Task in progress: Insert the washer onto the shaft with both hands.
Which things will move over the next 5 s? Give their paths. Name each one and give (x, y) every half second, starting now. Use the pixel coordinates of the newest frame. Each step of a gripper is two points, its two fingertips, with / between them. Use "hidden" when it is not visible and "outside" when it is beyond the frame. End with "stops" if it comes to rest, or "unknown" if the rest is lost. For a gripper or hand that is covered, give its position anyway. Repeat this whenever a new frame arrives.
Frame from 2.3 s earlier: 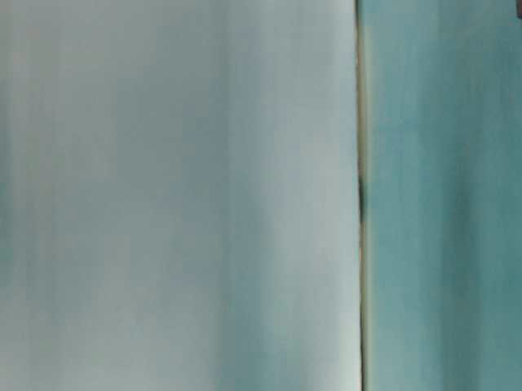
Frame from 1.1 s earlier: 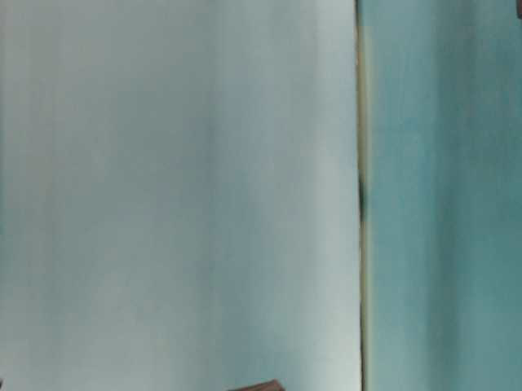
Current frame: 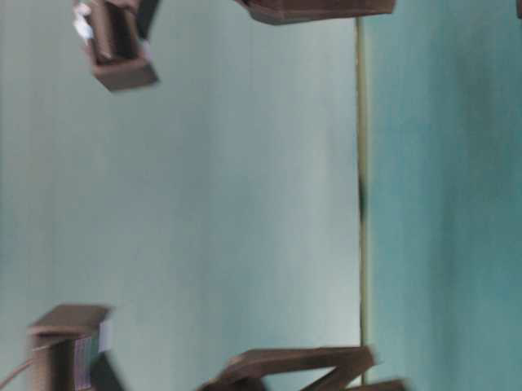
left gripper: (374, 355)/(407, 386) (417, 352)/(459, 382) (461, 348)/(510, 378) (486, 332)/(520, 358) (503, 319)/(520, 342) (516, 319)/(520, 341) (520, 320)/(520, 342) stops
right gripper: (394, 6)/(432, 0) (417, 17)/(461, 0) (439, 29)/(489, 0) (460, 31)/(510, 0) (477, 30)/(520, 0) (486, 31)/(520, 0) (488, 32)/(520, 0) (491, 26)/(520, 0) (502, 17)/(520, 0) (511, 18)/(520, 0) (506, 21)/(520, 0)

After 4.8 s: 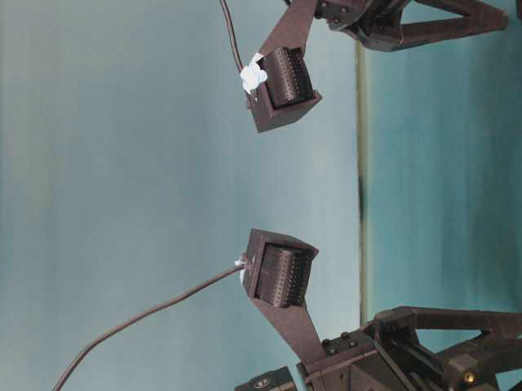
threaded metal shaft: hidden hidden hidden hidden hidden hidden hidden hidden (517, 42) (447, 61) (442, 79)
silver metal washer: hidden hidden hidden hidden hidden hidden hidden hidden (520, 330) (439, 303) (387, 283)
left gripper: (520, 323)/(520, 346) (520, 323)/(520, 347) (520, 326)/(520, 344) (520, 334)/(520, 346) (520, 344)/(520, 353) (520, 348)/(520, 355) (520, 343)/(520, 350) (520, 338)/(520, 346) (520, 336)/(520, 343) (440, 309)/(451, 316) (391, 289)/(402, 295)
right gripper: (506, 20)/(520, 0) (506, 21)/(520, 0) (507, 22)/(520, 0) (512, 20)/(520, 1) (519, 15)/(520, 3) (520, 13)/(520, 4) (520, 14)/(520, 4) (520, 15)/(520, 6) (518, 16)/(520, 8) (458, 37)/(466, 40) (457, 55)/(467, 61)

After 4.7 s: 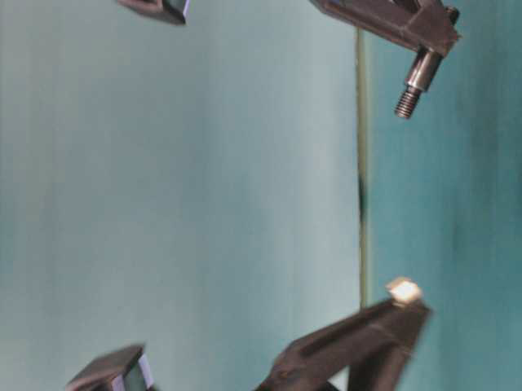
threaded metal shaft: (427, 63) (451, 88) (455, 100) (455, 106) (435, 148) (431, 152) (426, 156) (429, 154) stops
silver metal washer: (406, 294) (376, 276) (371, 265) (368, 250) (381, 222) (383, 206) (394, 193) (406, 178) (417, 162) (426, 147) (427, 148)
left gripper: (409, 301)/(421, 307) (381, 282)/(390, 287) (377, 270)/(386, 275) (374, 256)/(383, 260) (386, 227)/(396, 231) (388, 211)/(398, 214) (399, 198)/(410, 202) (412, 182)/(423, 186) (424, 165)/(436, 169) (434, 151)/(447, 153) (434, 152)/(449, 153)
right gripper: (440, 38)/(449, 44) (468, 65)/(477, 72) (472, 77)/(482, 83) (472, 83)/(482, 90) (454, 125)/(463, 133) (450, 130)/(460, 139) (445, 134)/(454, 143) (448, 132)/(457, 141) stops

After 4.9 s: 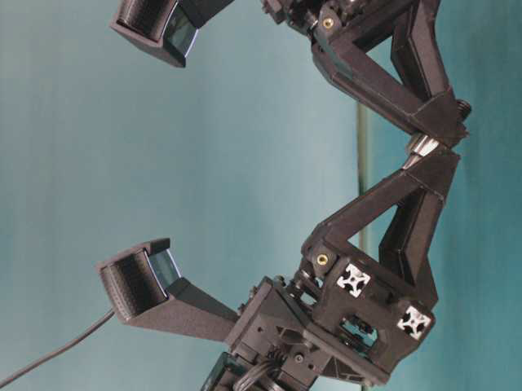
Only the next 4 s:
left gripper: (435, 151)/(448, 153) (431, 154)/(453, 153) (427, 158)/(458, 153) (435, 188)/(474, 184) (463, 258)/(507, 264) (482, 306)/(520, 317) (486, 318)/(520, 332) (490, 330)/(520, 348) (490, 329)/(520, 349)

